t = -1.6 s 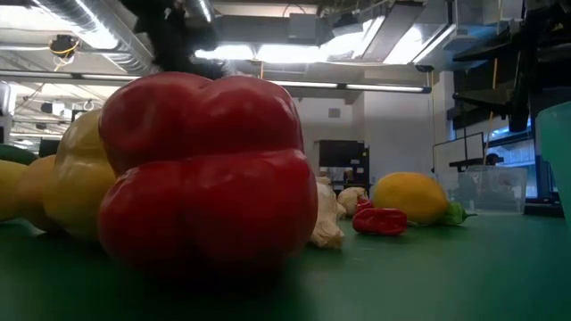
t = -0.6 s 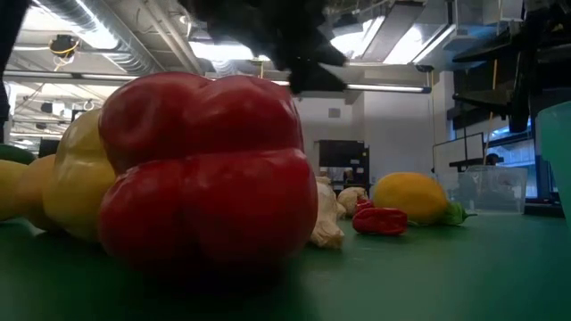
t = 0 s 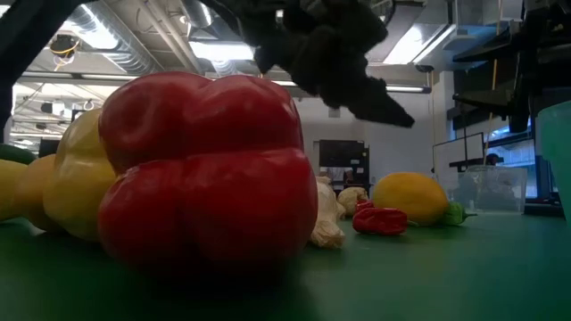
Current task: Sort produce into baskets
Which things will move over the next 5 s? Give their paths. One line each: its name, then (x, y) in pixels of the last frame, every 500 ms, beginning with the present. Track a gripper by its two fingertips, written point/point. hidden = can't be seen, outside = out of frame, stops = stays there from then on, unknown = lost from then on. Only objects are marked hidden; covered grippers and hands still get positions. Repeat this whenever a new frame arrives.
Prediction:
golden yellow lemon: (410, 199) (408, 198) (407, 197) (404, 171) (369, 111) (251, 79) hidden hidden hidden hidden hidden
left gripper: (414, 124)/(359, 119) (413, 157)/(369, 149) (411, 189)/(379, 180) (411, 179)/(383, 175) (381, 113)/(350, 121) (242, 91)/(215, 92) (170, 133)/(143, 134) (179, 167)/(151, 167) (184, 173)/(152, 173) (181, 158)/(138, 158) (140, 107)/(102, 103)

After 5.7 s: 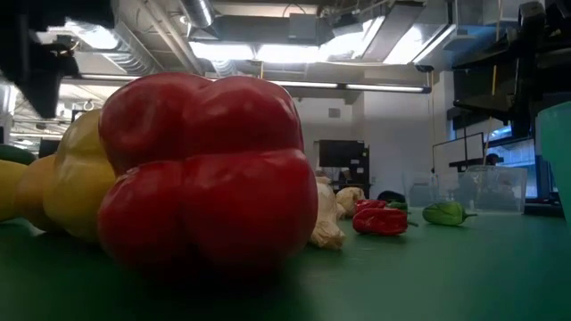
pale yellow lemon: (5, 190) (5, 190) (6, 191) (35, 157) hidden hidden hidden hidden hidden hidden hidden
left gripper: (48, 119)/(16, 96) (29, 170)/(6, 159) (19, 203)/(0, 198) (53, 165)/(20, 161) (133, 143)/(101, 141) (186, 139)/(162, 139) (185, 145)/(161, 145) (181, 164)/(156, 164) (179, 170)/(154, 170) (178, 171)/(153, 171) (182, 171)/(148, 171)

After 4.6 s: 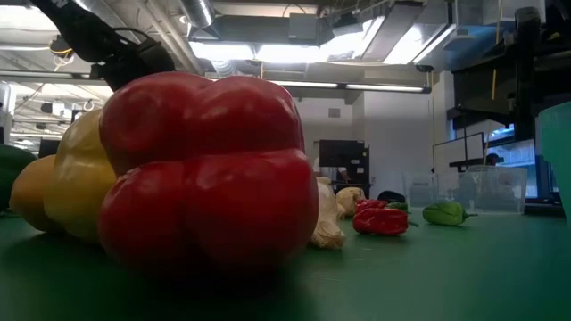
red bell pepper: (208, 174) (208, 174) (208, 174) (208, 174) (208, 174) (208, 174) (216, 174) (224, 173) (230, 173) stops
yellow bell pepper: (102, 177) (102, 177) (102, 177) (102, 177) (102, 177) (102, 177) (111, 177) (120, 178) (125, 178) stops
left gripper: (178, 171)/(153, 171) (183, 171)/(147, 171) (187, 156)/(152, 156) (207, 116)/(171, 116) (179, 95)/(145, 85) (152, 75)/(118, 54) (129, 123)/(90, 107) (107, 172)/(61, 160) (107, 188)/(59, 181) (139, 158)/(96, 155) (166, 134)/(127, 134)

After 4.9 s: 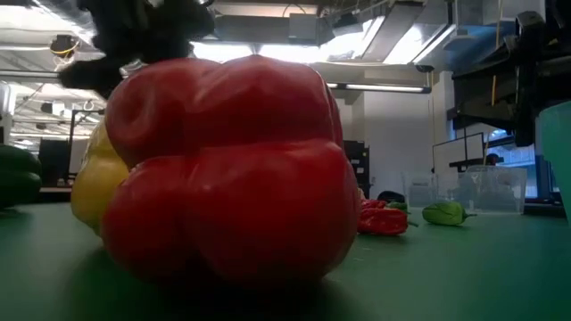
left gripper: (165, 134)/(125, 134) (170, 136)/(134, 136) (178, 142)/(145, 142) (196, 160)/(165, 160) (199, 170)/(168, 170) (202, 178)/(168, 178) (207, 160)/(167, 160) (214, 134)/(174, 134) (214, 129)/(174, 129) (214, 125)/(174, 125) (217, 147)/(174, 147)
right gripper: (451, 78)/(451, 114) (451, 80)/(451, 116) (451, 83)/(451, 118) (451, 86)/(451, 119) (451, 86)/(451, 120) (451, 86)/(451, 120) (451, 87)/(451, 120) (451, 87)/(451, 120) (451, 87)/(451, 120) (456, 46)/(452, 87) (401, 32)/(406, 60)

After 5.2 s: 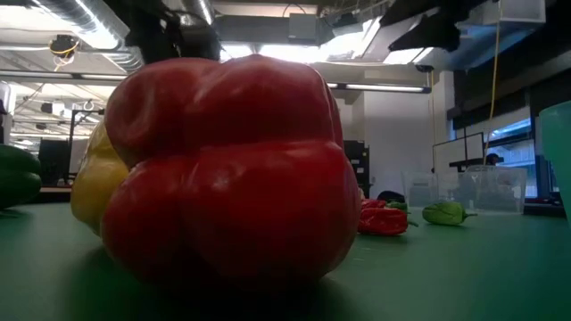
white garlic bulb: hidden hidden hidden hidden hidden (292, 18) (313, 2) stops
left gripper: (219, 156)/(174, 156) (227, 196)/(187, 196) (223, 207)/(201, 207) (236, 179)/(214, 179) (276, 91)/(246, 96) (312, 13)/(279, 26) (322, 0)/(306, 9) stops
right gripper: (379, 26)/(388, 49) (373, 38)/(382, 63) (372, 41)/(383, 63) (371, 43)/(384, 65) (356, 34)/(376, 52) (331, 10)/(352, 27) (322, 0)/(332, 23) (317, 0)/(326, 19) (314, 0)/(321, 16) (314, 0)/(319, 13) (314, 0)/(318, 11)

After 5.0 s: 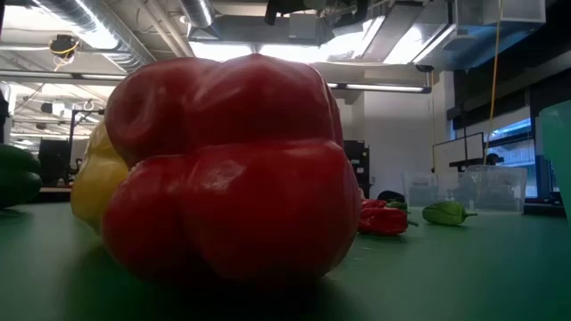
white garlic bulb: (317, 1) (317, 1) (323, 4) (363, 49) (424, 121) (446, 164) (442, 188) (442, 193) stops
left gripper: (325, 0)/(310, 8) (324, 0)/(309, 10) (316, 6)/(304, 25) (306, 15)/(294, 37) (296, 22)/(284, 42) (289, 48)/(266, 62) (282, 86)/(245, 92) (281, 149)/(241, 151) (279, 183)/(241, 182) (276, 197)/(241, 196) (272, 212)/(241, 210)
right gripper: (314, 0)/(318, 11) (314, 0)/(318, 11) (320, 0)/(324, 14) (358, 45)/(366, 53) (415, 120)/(430, 117) (429, 144)/(446, 141) (413, 135)/(432, 139) (409, 133)/(428, 138) stops

